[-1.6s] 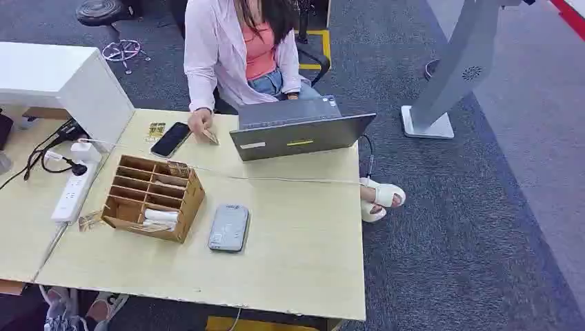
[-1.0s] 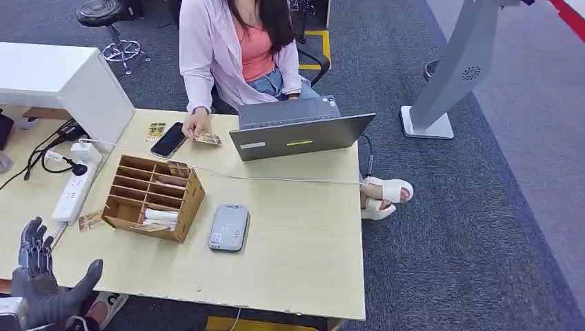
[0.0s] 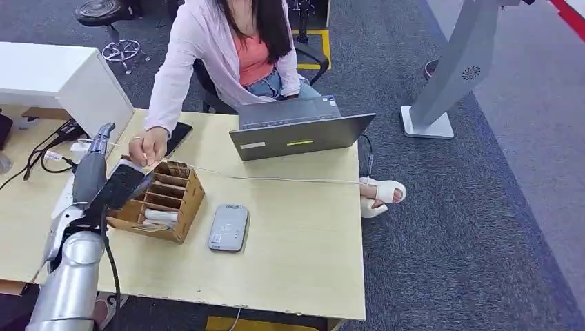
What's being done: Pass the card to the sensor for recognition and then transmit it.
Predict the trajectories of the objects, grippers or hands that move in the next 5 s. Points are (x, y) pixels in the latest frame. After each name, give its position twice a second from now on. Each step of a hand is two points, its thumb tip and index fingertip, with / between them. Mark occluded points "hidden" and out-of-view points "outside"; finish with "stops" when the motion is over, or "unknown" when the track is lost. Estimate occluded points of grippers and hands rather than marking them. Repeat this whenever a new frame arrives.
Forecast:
printed beige card: (152, 169) (129, 136) (106, 104) (94, 84) (105, 88) (156, 114) (222, 165) (236, 201) (234, 207) (226, 201) (207, 164)
robot hand: (149, 180)/(112, 124) (128, 146)/(104, 103) (107, 112)/(97, 81) (94, 90)/(92, 70) (102, 92)/(99, 78) (152, 118)/(153, 106) (218, 169)/(223, 158) (233, 205)/(239, 194) (231, 212)/(237, 200) (224, 206)/(229, 194) (186, 169)/(184, 141)
human hand on the left: (159, 158)/(150, 164) (133, 131)/(126, 131) (108, 103)/(102, 99) (109, 91)/(103, 86) (166, 106)/(159, 109) (214, 119)/(210, 127) (216, 119)/(211, 127) (215, 119)/(211, 126) (214, 119)/(210, 126) (213, 118)/(208, 125) (196, 108)/(191, 115)
human hand on the right: (283, 102)/(288, 108) (285, 102)/(290, 108) (286, 102)/(291, 108) (288, 101)/(294, 106) (283, 60)/(289, 63) (273, 1)/(278, 0) outside (282, 42)/(286, 42) (290, 101)/(296, 106) stops

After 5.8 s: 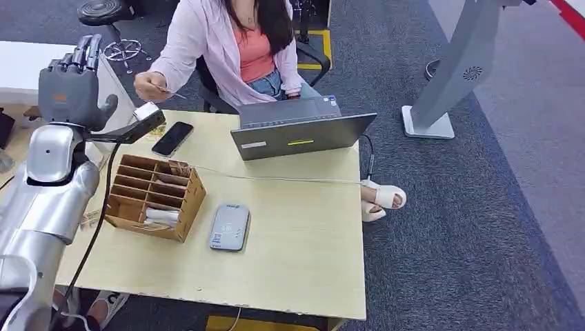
printed beige card: (171, 92) (185, 109) (200, 126) (211, 140) stops
printed gold-brown card: (149, 227) (149, 227) (149, 227) (149, 227) (149, 227) (149, 227) (149, 227) (151, 229) (152, 226) (131, 183) (78, 95)
robot hand: (113, 96)/(98, 36) (127, 152)/(116, 93) (140, 207)/(134, 151) (151, 250)/(149, 196) (150, 246)/(148, 193) (148, 245)/(147, 192) (149, 247)/(149, 199) (146, 238)/(147, 213) (141, 227)/(143, 217) (116, 185)/(118, 174) (59, 97)/(62, 88)
human hand on the left: (162, 87)/(158, 94) (180, 99)/(176, 106) (198, 111)/(193, 117) (212, 121)/(207, 126) (212, 120)/(207, 126) (212, 120)/(207, 126) (212, 120)/(207, 126) (212, 120)/(207, 126) (212, 120)/(208, 126) (202, 115)/(200, 123) (108, 91)/(119, 127)

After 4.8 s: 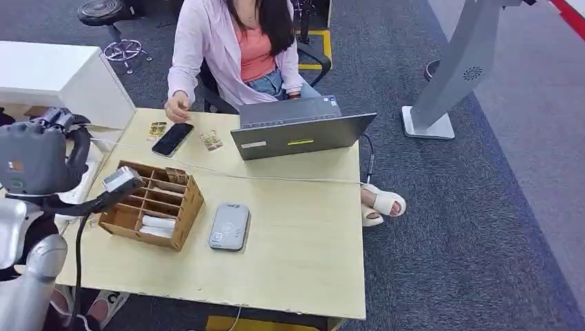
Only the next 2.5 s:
printed gold-brown card: (99, 127) (61, 78) (58, 69) (139, 87) (200, 121) (210, 136)
robot hand: (83, 131)/(86, 121) (50, 81)/(50, 68) (52, 74)/(50, 60) (75, 112)/(42, 73) (75, 138)/(13, 104) outside
human hand on the left: (186, 107)/(188, 118) (81, 74)/(82, 94) (71, 68)/(64, 76) (143, 88)/(140, 97) (182, 103)/(180, 112) (198, 112)/(189, 124)

